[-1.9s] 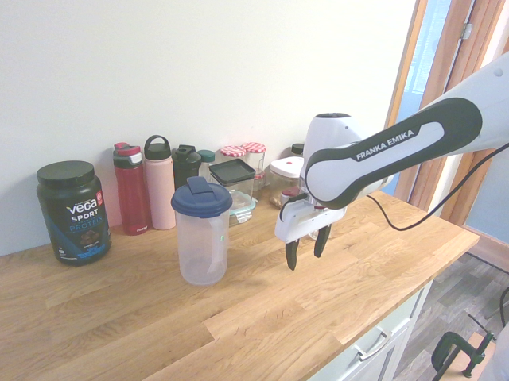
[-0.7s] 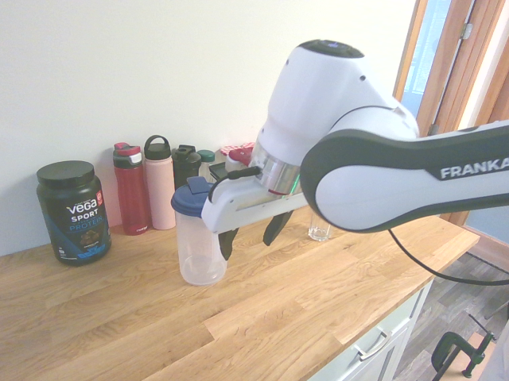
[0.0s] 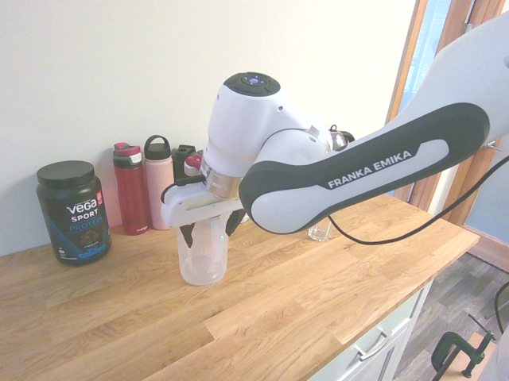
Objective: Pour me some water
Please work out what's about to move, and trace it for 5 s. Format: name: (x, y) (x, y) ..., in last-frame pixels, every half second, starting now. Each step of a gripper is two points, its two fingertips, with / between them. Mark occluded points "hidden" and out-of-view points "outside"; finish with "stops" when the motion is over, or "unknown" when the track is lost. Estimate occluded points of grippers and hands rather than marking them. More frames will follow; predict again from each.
clear pitcher with blue lid: (202, 232) (202, 232) (202, 232) (200, 230) (250, 204) (316, 193) (366, 193) (391, 183) (379, 174) stops
robot gripper: (190, 248)/(228, 236) (196, 244)/(225, 236) (204, 242)/(224, 234) (208, 240)/(223, 232) (269, 205)/(279, 200) (344, 186)/(347, 182) (394, 183)/(392, 178) (418, 170)/(413, 165) (398, 158)/(395, 153) (392, 155)/(389, 151) (394, 160)/(390, 155)

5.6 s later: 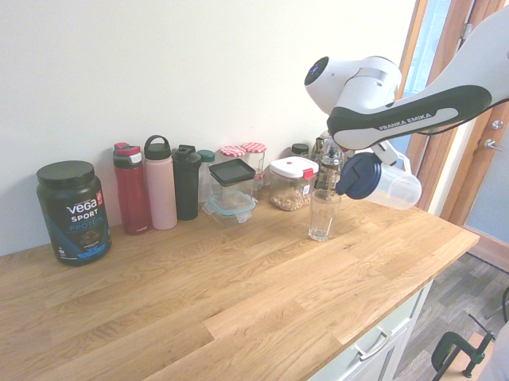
clear pitcher with blue lid: (379, 180) (399, 164) (387, 158) (383, 165) (346, 183) (296, 200) (243, 216) (207, 226) (202, 232) stops
robot gripper: (395, 165)/(391, 160) (422, 149)/(418, 144) (412, 145)/(410, 141) (408, 158)/(409, 154) (374, 182)/(378, 178) (319, 201)/(327, 195) (261, 220)/(273, 212) (221, 232)/(236, 222) (215, 239)/(230, 228) (217, 246)/(233, 235) (228, 258)/(247, 243)

